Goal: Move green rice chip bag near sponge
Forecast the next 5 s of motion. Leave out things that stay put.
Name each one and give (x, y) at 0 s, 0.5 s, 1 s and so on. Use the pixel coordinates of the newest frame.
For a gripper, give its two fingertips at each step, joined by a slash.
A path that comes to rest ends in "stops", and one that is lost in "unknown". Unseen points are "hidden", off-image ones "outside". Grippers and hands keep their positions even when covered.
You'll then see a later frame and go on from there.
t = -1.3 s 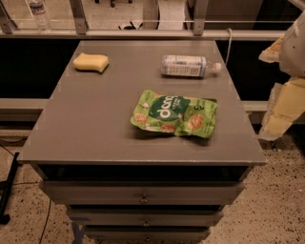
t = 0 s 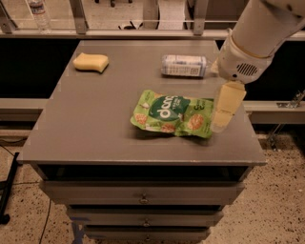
green rice chip bag: (174, 114) (174, 114) (174, 114) (174, 114) (178, 110) (182, 99) (186, 82) (180, 75) (173, 58) (165, 37) (157, 23)
robot gripper with yellow fingers: (216, 130)/(210, 71) (199, 127)/(195, 76) (190, 125)/(188, 89) (186, 123)/(184, 104) (188, 116)/(187, 105) (193, 104)/(192, 97) (197, 85)/(196, 79) (191, 78)/(190, 71) (183, 61)/(183, 55) (176, 41)/(175, 36) (168, 26)/(167, 21)

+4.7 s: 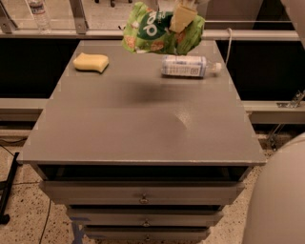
green rice chip bag: (163, 30) (154, 19) (150, 15) (143, 17) (136, 18) (130, 18) (124, 19) (114, 21) (108, 24) (109, 32) (115, 51)
robot gripper with yellow fingers: (173, 34)/(173, 29) (165, 21)/(164, 17) (161, 17)/(160, 12) (153, 20)/(153, 16) (145, 22)/(145, 17) (137, 23)/(137, 18) (129, 23)/(129, 19) (120, 26)/(120, 21) (114, 29)/(114, 24) (113, 33)/(114, 27) (110, 37)/(116, 30)

